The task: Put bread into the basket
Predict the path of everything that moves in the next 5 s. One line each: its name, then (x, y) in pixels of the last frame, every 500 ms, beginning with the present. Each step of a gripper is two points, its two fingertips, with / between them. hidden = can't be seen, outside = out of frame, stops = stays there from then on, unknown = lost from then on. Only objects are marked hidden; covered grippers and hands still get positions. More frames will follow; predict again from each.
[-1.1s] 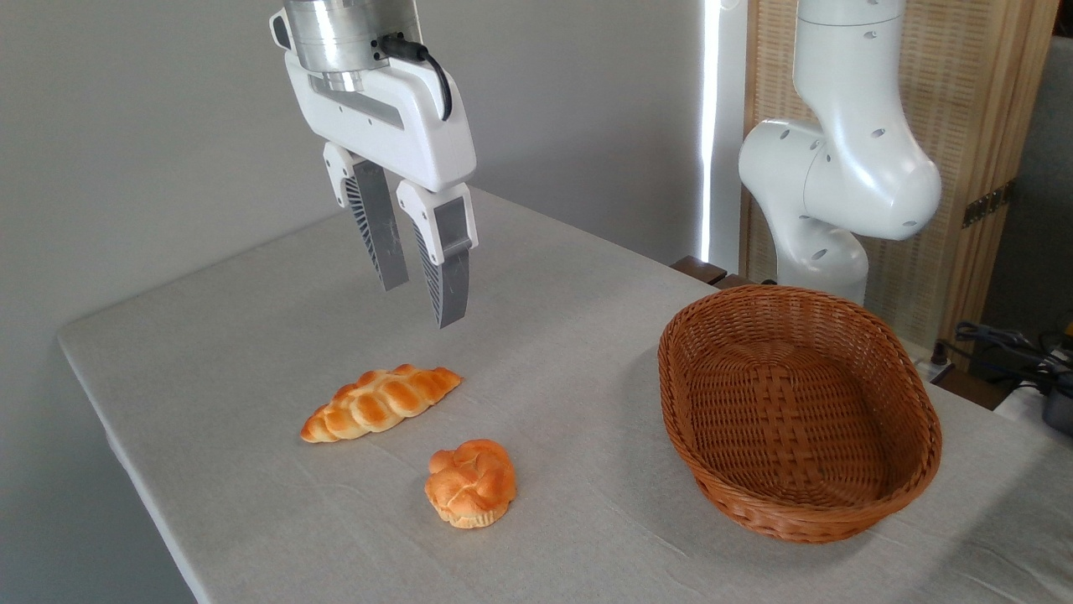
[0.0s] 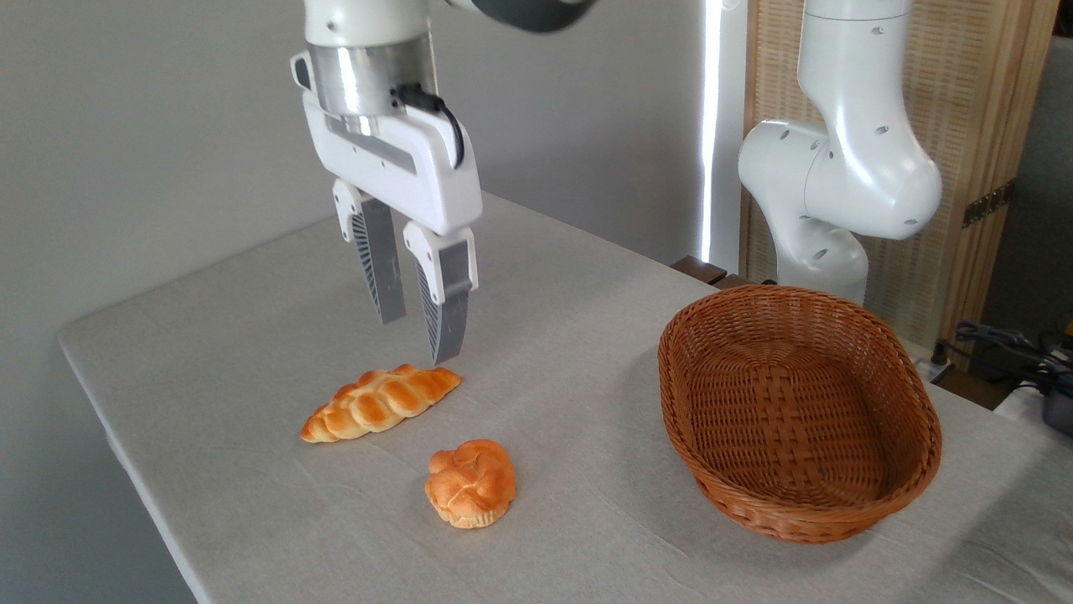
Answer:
round knotted bread bun: (471, 483) (471, 483) (471, 483) (474, 483) (478, 482) (513, 451) (592, 375) (672, 299) (726, 264) (743, 291) (759, 318)
robot gripper: (394, 320)/(448, 359) (409, 371)/(461, 411) (425, 423)/(474, 464) (438, 448)/(484, 488) (450, 458)/(492, 493) (490, 432)/(526, 464) (570, 356)/(601, 383) (651, 279)/(676, 302) (705, 245)/(725, 265) (719, 273)/(736, 296) (733, 301)/(747, 326)

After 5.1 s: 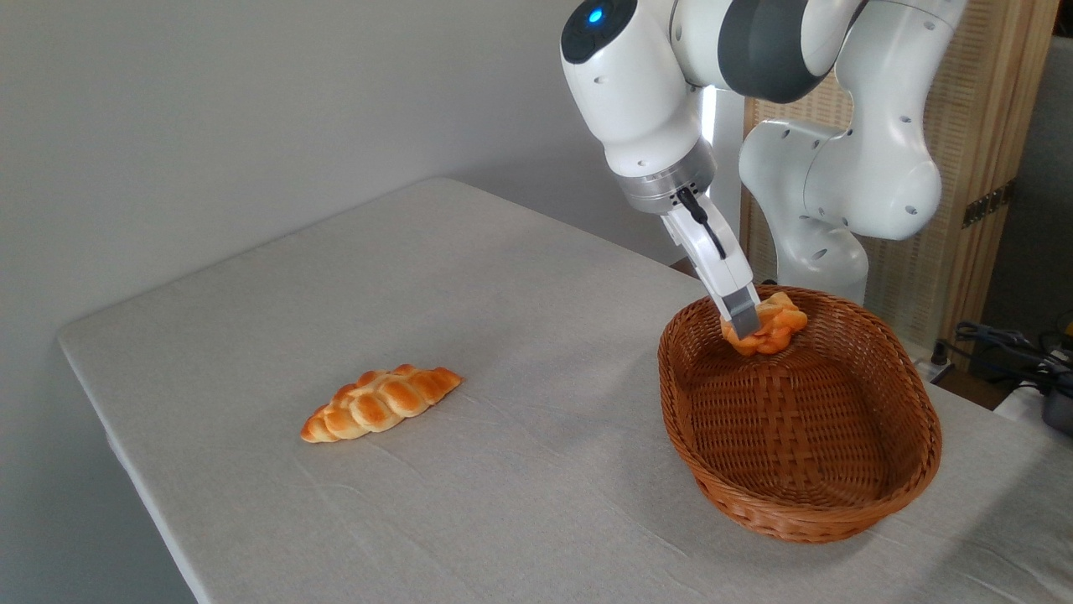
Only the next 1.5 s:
robot gripper: (736, 307)/(749, 332) (714, 289)/(738, 327) (562, 282)/(602, 327) (411, 275)/(466, 327)

